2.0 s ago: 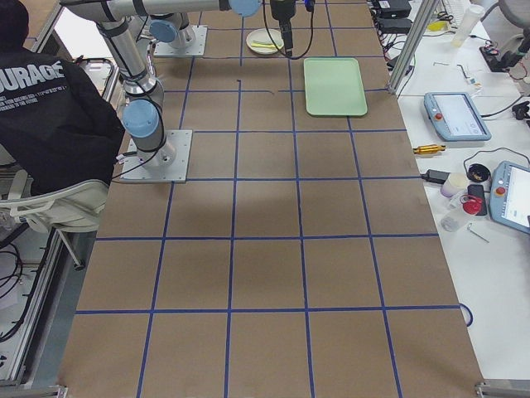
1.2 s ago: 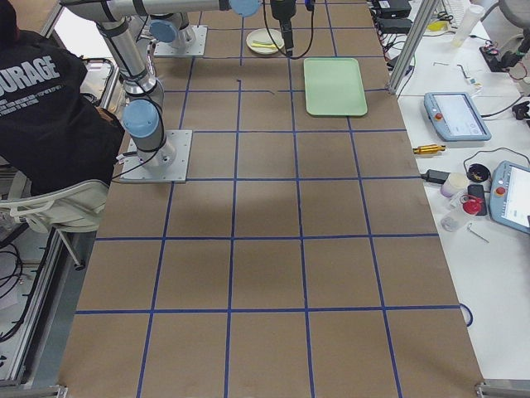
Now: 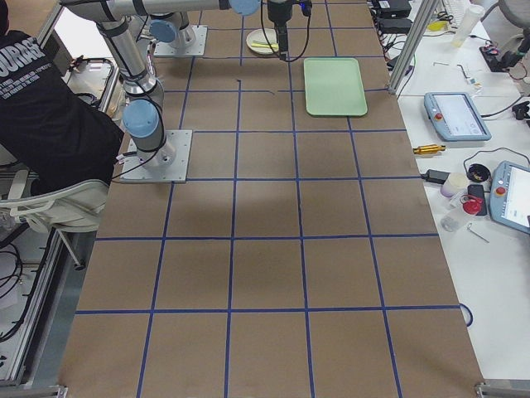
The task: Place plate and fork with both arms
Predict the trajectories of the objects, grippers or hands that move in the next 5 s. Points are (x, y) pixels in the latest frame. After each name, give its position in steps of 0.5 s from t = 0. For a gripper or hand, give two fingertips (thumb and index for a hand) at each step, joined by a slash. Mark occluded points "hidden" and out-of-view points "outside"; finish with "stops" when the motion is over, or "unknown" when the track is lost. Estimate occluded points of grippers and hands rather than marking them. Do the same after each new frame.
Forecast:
white round plate: (265, 41) (265, 41) (265, 41) (265, 41) (265, 41) (265, 41) (269, 41) (274, 41) (296, 51) (323, 63) (337, 77)
yellow plastic fork: (266, 45) (266, 45) (266, 45) (266, 45) (266, 45) (266, 45) (269, 45) (273, 46) (296, 57) (323, 70) (337, 84)
right gripper: outside outside outside outside outside (268, 36)/(268, 32) (271, 34)/(271, 31) (275, 32)/(275, 29) (296, 41)/(296, 38) (322, 53)/(322, 50) (336, 66)/(336, 63)

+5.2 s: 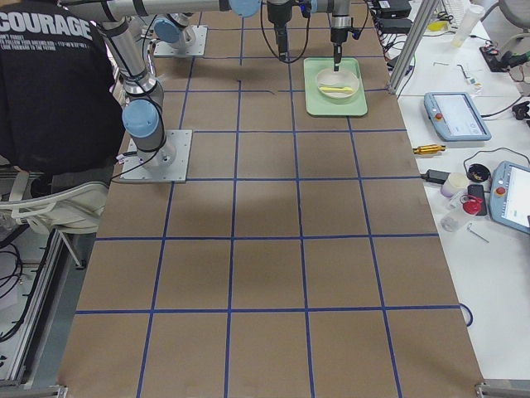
left gripper: (283, 61)/(283, 57) (283, 61)/(283, 57) (286, 61)/(286, 58) (295, 64)/(295, 61) (304, 67)/(304, 64) (313, 73)/(313, 69) (323, 84)/(323, 79) (332, 94)/(332, 89) stops
right gripper: (336, 71)/(336, 68) (322, 45)/(322, 42) (312, 27)/(312, 23) outside outside outside outside outside outside outside outside
human hand on the left: outside outside (20, 123)/(18, 118) (17, 127)/(16, 122) (14, 130)/(14, 126) (12, 133)/(12, 129) outside outside outside outside outside
human hand on the right: outside outside (28, 130)/(41, 115) (29, 132)/(38, 119) (30, 133)/(34, 122) (30, 135)/(33, 125) (29, 135)/(35, 125) (28, 136)/(37, 125) (30, 134)/(38, 124) stops

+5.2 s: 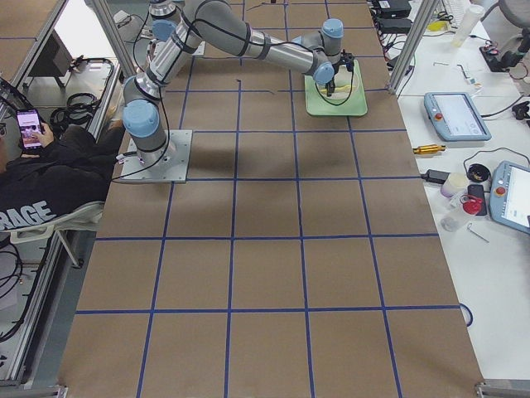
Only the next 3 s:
yellow plastic fork: (336, 90) (338, 88) (340, 86) (340, 89) (338, 102) (337, 106) (337, 109)
left gripper: (330, 95)/(330, 91) (332, 92)/(332, 89) (335, 89)/(335, 87) (335, 93)/(335, 90) (333, 105)/(333, 102) (330, 97)/(330, 93) (327, 90)/(328, 86)

